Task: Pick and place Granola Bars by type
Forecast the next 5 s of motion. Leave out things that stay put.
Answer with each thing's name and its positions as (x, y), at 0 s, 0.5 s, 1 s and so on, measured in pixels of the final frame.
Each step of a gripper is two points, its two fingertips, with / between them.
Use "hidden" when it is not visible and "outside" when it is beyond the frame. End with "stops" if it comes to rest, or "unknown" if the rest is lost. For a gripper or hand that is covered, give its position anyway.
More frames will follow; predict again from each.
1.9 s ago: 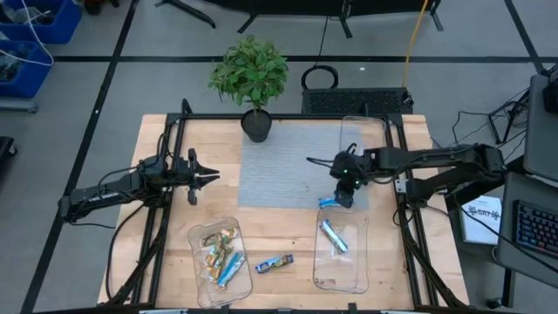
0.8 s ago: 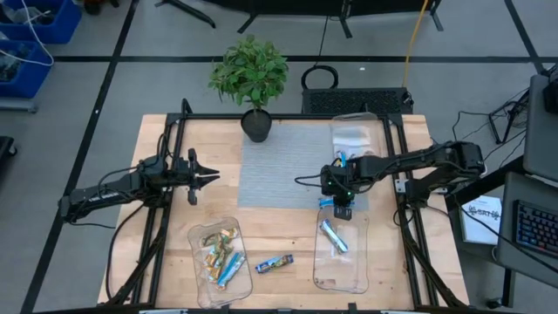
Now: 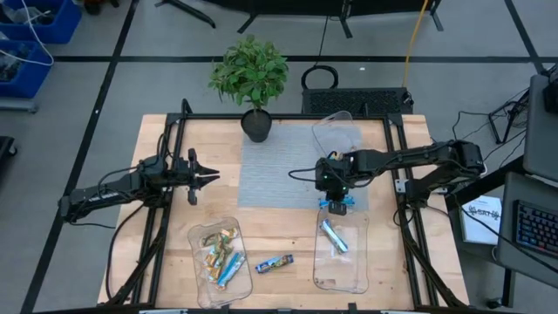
bright blue granola bar: (337, 201) (337, 201) (333, 197) (329, 193) (325, 191) (329, 201) (353, 230) (350, 234) (347, 237) stops
silver and blue granola bar: (334, 236) (334, 236) (337, 232) (341, 228) stops
clear plastic container: (341, 249) (341, 249) (347, 246) (353, 243) (358, 241) stops
robot's right gripper: (326, 196)/(326, 196) (324, 204)/(324, 197) (328, 204)/(328, 199) (327, 197)/(327, 197) (312, 187)/(312, 187) (318, 198)/(318, 198) (344, 224)/(344, 224) (340, 234)/(341, 231) (324, 226)/(324, 219) (295, 247)/(292, 237) (294, 255)/(291, 246)

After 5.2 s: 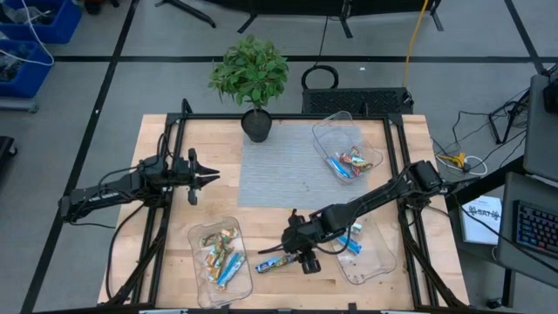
robot's left gripper: (220, 172)/(220, 176) (220, 172)/(220, 176) (220, 172)/(220, 176) (220, 172)/(220, 176) (220, 173)/(220, 177) (219, 171)/(219, 175) (219, 177)/(218, 180) (237, 204)/(235, 208) (260, 249)/(259, 253) (263, 262)/(263, 266) (267, 260)/(266, 271)
robot's right gripper: (293, 258)/(290, 247) (292, 255)/(289, 245) (319, 225)/(319, 225) (351, 184)/(351, 184) (359, 170)/(359, 170) (356, 166)/(356, 166) (355, 160)/(355, 160) stops

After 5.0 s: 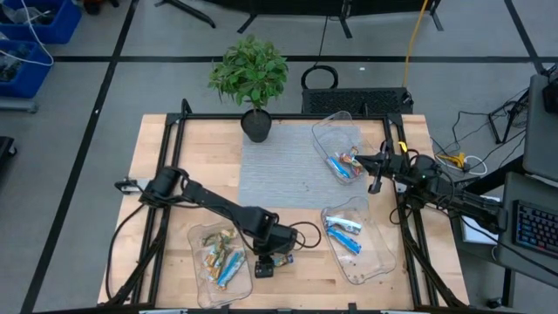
dark blue granola bar: (275, 263) (276, 263) (283, 251) (308, 240) (333, 234) (346, 231) (351, 224) (345, 225) (342, 228) (340, 245) (338, 249)
robot's left gripper: (267, 260)/(266, 271) (268, 263)/(268, 272) (275, 254)/(275, 254) (310, 253)/(309, 254) (330, 236)/(329, 236) (344, 239)/(344, 240) (348, 231)/(342, 241) (343, 231)/(338, 241) (339, 232)/(335, 242) (343, 233)/(333, 252) (323, 199)/(313, 223)

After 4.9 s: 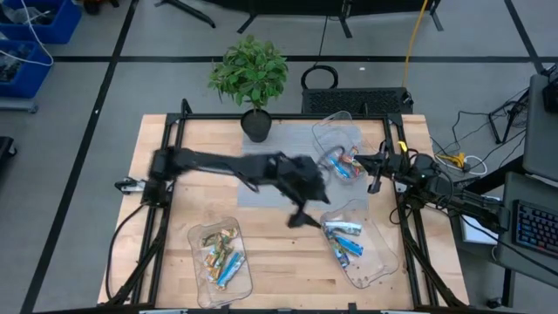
robot's left gripper: (331, 204)/(322, 228) (270, 180)/(259, 205) (230, 160)/(228, 185) (227, 162)/(227, 185) (226, 161)/(226, 184) (225, 160)/(226, 183) (225, 161)/(226, 184) (227, 167)/(226, 189) (226, 163)/(227, 184) stops
robot's right gripper: (355, 157)/(355, 157) (358, 163)/(358, 163) (360, 161)/(360, 161) (358, 167)/(358, 167) (357, 163)/(357, 163) (352, 174)/(352, 174) (347, 181)/(347, 181) (347, 189)/(347, 189) stops

